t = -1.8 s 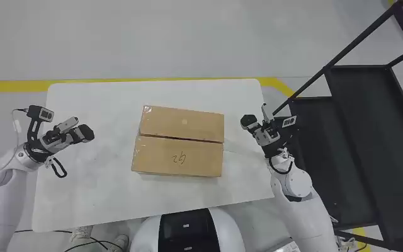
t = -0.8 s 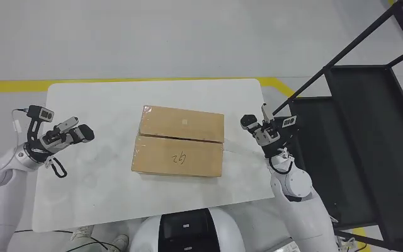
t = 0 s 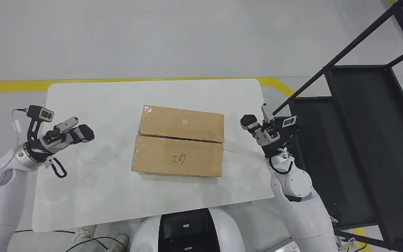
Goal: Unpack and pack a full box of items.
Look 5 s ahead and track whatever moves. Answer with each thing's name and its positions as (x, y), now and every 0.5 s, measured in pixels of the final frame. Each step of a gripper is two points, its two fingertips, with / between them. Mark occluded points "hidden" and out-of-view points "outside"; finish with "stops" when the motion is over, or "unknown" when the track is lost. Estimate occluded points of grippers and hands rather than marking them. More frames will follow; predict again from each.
robot's left gripper: (94, 129)/(74, 119) (94, 129)/(74, 119) (104, 135)/(84, 124) (119, 143)/(91, 136) (119, 143)/(91, 136) (125, 137)/(101, 129) (127, 134)/(103, 126) (127, 134)/(103, 126) (127, 134)/(103, 126) (137, 145)/(117, 135) (143, 153)/(129, 142)
robot's right gripper: (266, 105)/(244, 117) (266, 105)/(244, 117) (252, 108)/(231, 127) (241, 149)/(231, 168) (237, 155)/(228, 170) (224, 163)/(223, 168) (224, 151)/(222, 154) (229, 147)/(217, 151) (222, 194)/(212, 196) (205, 217)/(210, 215) (216, 196)/(209, 200)

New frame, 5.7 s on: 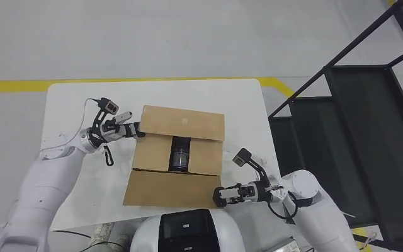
spray can with red cap: (181, 147) (181, 147) (181, 147) (181, 147) (181, 147) (181, 147) (181, 147) (181, 147) (175, 147) (169, 146) (163, 145)
robot's left gripper: (146, 128)/(128, 113) (152, 104)/(124, 84) (155, 100)/(141, 77) (145, 93)/(132, 69) (136, 80)/(115, 58) (123, 116)/(100, 100) (120, 122)/(97, 109) (116, 117)/(91, 103) (116, 122)/(94, 108) (113, 110)/(81, 97) (104, 95)/(56, 79)
robot's right gripper: (222, 194)/(214, 199) (222, 193)/(215, 198) (226, 192)/(219, 198) (224, 194)/(217, 199) (218, 188)/(210, 193) (185, 156)/(199, 157) (172, 150)/(191, 152) (166, 153)/(186, 154) (153, 151)/(171, 153) (135, 134)/(146, 136) (97, 146)/(111, 146)

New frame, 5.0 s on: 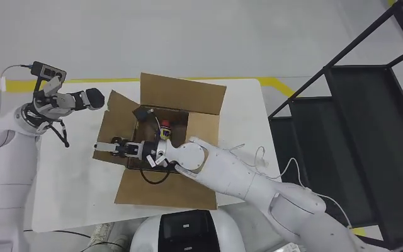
spray can with red cap: (163, 145) (169, 146) (176, 147) (177, 147) (177, 147) (177, 147) (177, 147) (177, 147) (181, 145) stops
robot's left gripper: (104, 95)/(56, 79) (118, 111)/(93, 92) (128, 138)/(120, 121) (115, 115)/(99, 99) (148, 98)/(133, 85) (182, 125)/(184, 120) (183, 133)/(191, 132) (185, 136)/(196, 135) (200, 116)/(207, 117) (226, 109)/(228, 109) (215, 98)/(218, 99)
robot's right gripper: (97, 146)/(111, 146) (99, 149)/(118, 144) (149, 126)/(165, 122) (169, 132)/(182, 128) (194, 129)/(209, 131) (207, 132)/(219, 135) (196, 141)/(206, 145) (198, 141)/(207, 145) (193, 151)/(197, 154) (190, 162)/(200, 160) (218, 152)/(239, 158)

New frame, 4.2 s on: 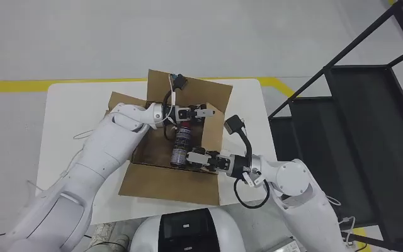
robot's left gripper: (209, 112)/(212, 113) (234, 111)/(236, 112) (197, 91)/(199, 94) (146, 95)/(145, 100) (120, 116)/(116, 114) (100, 128)/(98, 124) (96, 127)/(97, 123) (110, 123)/(114, 122) (111, 118)/(111, 118) (91, 118)/(91, 118) (94, 119)/(94, 120)
robot's right gripper: (188, 157)/(192, 157) (202, 160)/(220, 160) (223, 152)/(246, 160) (212, 156)/(235, 163) (204, 130)/(227, 129) (187, 125)/(201, 118) (196, 120)/(201, 118) stops

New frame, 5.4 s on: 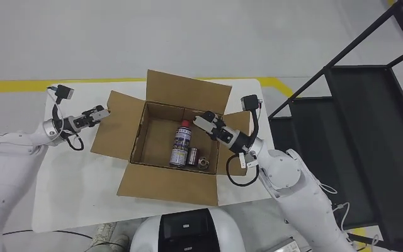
cardboard box: (175, 137) (175, 137) (168, 136) (154, 135) (150, 139) stops
spray can with red cap: (181, 144) (181, 144) (174, 143) (159, 140) (151, 142) (155, 142) stops
shiny metal cylinder: (193, 157) (193, 157) (187, 155) (175, 151) (171, 151) (171, 151) (173, 151) (173, 151) (173, 151) (173, 151) hidden
metal flange nut: (203, 163) (203, 163) (198, 161) (187, 155) (184, 153) (184, 153) (184, 153) (184, 153) (184, 153) (184, 153) hidden
robot's left gripper: (109, 111)/(108, 112) (117, 106)/(118, 106) (109, 103)/(109, 103) (83, 112)/(83, 112) (75, 120)/(77, 119) (21, 103)/(22, 101) (19, 101)/(19, 99) stops
robot's right gripper: (195, 120)/(201, 118) (195, 120)/(201, 118) (195, 120)/(201, 118) (195, 120)/(201, 118) (195, 120)/(201, 118) (195, 120)/(201, 118) (195, 120)/(201, 118) (195, 120)/(201, 118) (186, 120)/(194, 119) (137, 146)/(167, 140) (133, 158)/(166, 147)

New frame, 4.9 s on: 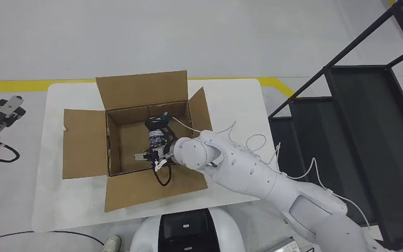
robot's right gripper: (133, 158)/(166, 147) (134, 156)/(167, 145) (134, 144)/(168, 133) (136, 134)/(172, 123) (153, 118)/(189, 119) (191, 115)/(218, 125) (189, 123)/(216, 131) (147, 124)/(182, 116) (133, 151)/(167, 133) (136, 151)/(169, 137) (139, 141)/(171, 132)

